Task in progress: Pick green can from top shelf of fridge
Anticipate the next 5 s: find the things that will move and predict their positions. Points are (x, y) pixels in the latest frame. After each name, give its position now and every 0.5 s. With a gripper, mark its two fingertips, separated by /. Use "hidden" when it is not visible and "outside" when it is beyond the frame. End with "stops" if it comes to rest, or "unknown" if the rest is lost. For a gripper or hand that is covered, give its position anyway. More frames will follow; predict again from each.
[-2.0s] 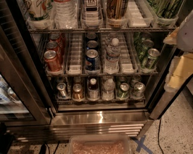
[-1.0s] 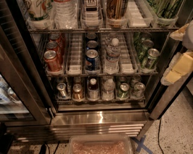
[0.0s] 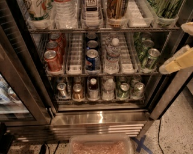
robot gripper with yellow fingers: (161, 70)/(182, 26) (158, 69)/(184, 28) (148, 67)/(184, 31) (146, 56)/(190, 24) (145, 46)/(192, 17) (145, 40)/(192, 13) (147, 40)/(192, 12) (145, 33)/(191, 8) (146, 21)/(187, 3) (150, 18)/(187, 3) (152, 18)/(189, 4)

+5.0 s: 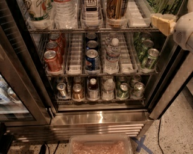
robot gripper with yellow fingers: (152, 18)/(189, 4) (153, 17)/(187, 4) (153, 17)/(187, 4) (153, 14)/(186, 3) (154, 11)/(187, 2) (156, 8)/(187, 0) (157, 6)/(187, 0) (156, 7)/(184, 1) (157, 6)/(183, 2) stops

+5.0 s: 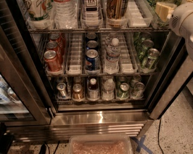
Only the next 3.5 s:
green soda can: (168, 10) (168, 9) (169, 5) (170, 1) (171, 3) (170, 9) (168, 19) (146, 34)
robot gripper with yellow fingers: (157, 6)/(182, 2) (157, 5)/(182, 1) (158, 2)/(182, 0) (160, 0)/(183, 0) (160, 0)/(185, 0) (159, 5)/(184, 3) (157, 16)/(182, 11) (134, 36)/(158, 27)

